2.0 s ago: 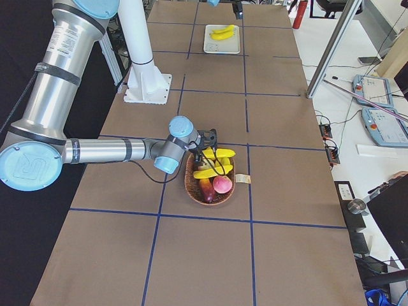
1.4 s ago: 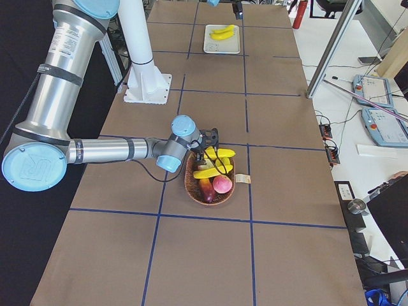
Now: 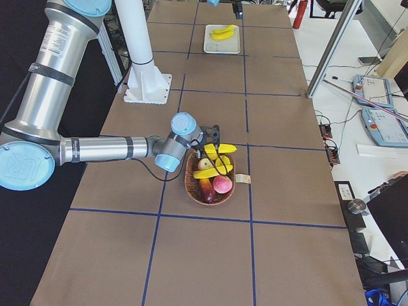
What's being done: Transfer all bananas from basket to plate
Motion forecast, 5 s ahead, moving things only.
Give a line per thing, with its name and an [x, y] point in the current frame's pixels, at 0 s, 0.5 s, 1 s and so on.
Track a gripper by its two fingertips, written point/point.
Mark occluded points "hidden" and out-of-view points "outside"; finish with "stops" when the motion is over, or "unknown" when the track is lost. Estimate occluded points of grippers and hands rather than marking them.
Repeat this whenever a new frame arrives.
yellow banana: [219, 149] [227, 134] [237, 107] [236, 90] [231, 76] [226, 62] [226, 61] [229, 58] [232, 55] [233, 48] [229, 37]
robot's left gripper: [237, 20]/[240, 19] [238, 20]/[241, 19] [241, 25]/[245, 23] [240, 32]/[246, 28] [234, 45]/[240, 40] [226, 58]/[231, 52] [222, 65]/[227, 61] [224, 66]/[225, 65] [227, 65]/[228, 64] [237, 53]/[239, 53] [230, 41]/[232, 42]
robot's right gripper: [204, 146]/[204, 152] [208, 132]/[208, 139] [224, 99]/[224, 106] [220, 73]/[220, 79] [213, 64]/[213, 70] [212, 59]/[212, 65] [211, 58]/[212, 64] [211, 58]/[211, 64] [210, 53]/[211, 68] [210, 57]/[211, 74] [214, 65]/[214, 81]

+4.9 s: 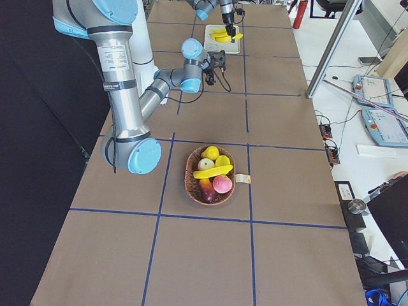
yellow banana: [230, 38] [227, 37] [224, 36] [223, 38] stops
yellow banana: [213, 171] [213, 171] [213, 171] [213, 171] [213, 171] [213, 171] [213, 171] [213, 171] [213, 171] [213, 171] [219, 163]
robot's left gripper: [232, 43]/[234, 43] [226, 39]/[228, 40] [226, 39]/[227, 40] [224, 34]/[228, 38] [229, 29]/[232, 32] [231, 29]/[234, 32] stops
robot's right gripper: [214, 64]/[214, 81] [214, 66]/[214, 83] [215, 67]/[215, 83] [216, 71]/[216, 88] [218, 94]/[219, 111] [213, 125]/[216, 142] [204, 155]/[208, 173] [201, 168]/[205, 186] [202, 168]/[206, 186] [201, 168]/[205, 182] [201, 169]/[203, 177]

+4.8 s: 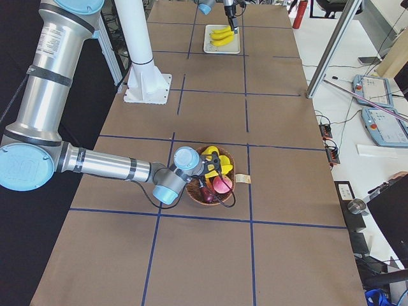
yellow banana: [213, 171] [226, 154] [240, 137] [253, 119] [247, 91] [239, 77] [233, 69] [230, 67] [230, 66] [230, 66] [232, 64]
robot's left gripper: [232, 31]/[235, 34] [232, 31]/[235, 34] [233, 31]/[236, 34] [234, 37]/[237, 38] [233, 45]/[237, 45] [230, 54]/[234, 51] [230, 60]/[235, 57] [232, 65]/[237, 63] [230, 68]/[234, 66] stops
robot's right gripper: [201, 169]/[204, 180] [203, 165]/[205, 173] [216, 153]/[217, 161] [238, 118]/[239, 126] [234, 89]/[234, 96] [224, 73]/[225, 79] [220, 67]/[221, 74] [216, 64]/[217, 71] [216, 64]/[217, 71] [215, 62]/[216, 72] [215, 58]/[216, 74]

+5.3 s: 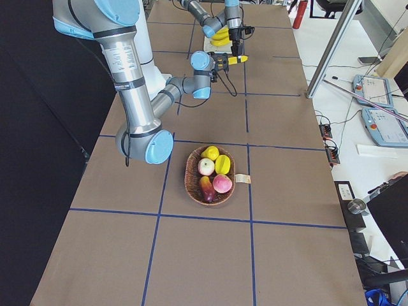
yellow banana: [235, 61] [233, 52] [231, 43] [229, 44] [226, 47] stops
robot's left gripper: [237, 62]/[239, 62] [240, 46]/[242, 46] [234, 42]/[236, 43] [231, 42]/[234, 44] [229, 36]/[234, 39] [238, 19]/[239, 24] outside/[240, 0] outside outside stops
robot's right gripper: [215, 60]/[216, 76] [217, 68]/[218, 84] [224, 77]/[224, 94] [229, 82]/[229, 99] [237, 93]/[239, 109] [242, 118]/[247, 133] [247, 159]/[254, 178] [242, 177]/[246, 199] [233, 192]/[234, 216] [224, 202]/[222, 227] [228, 199]/[224, 224]

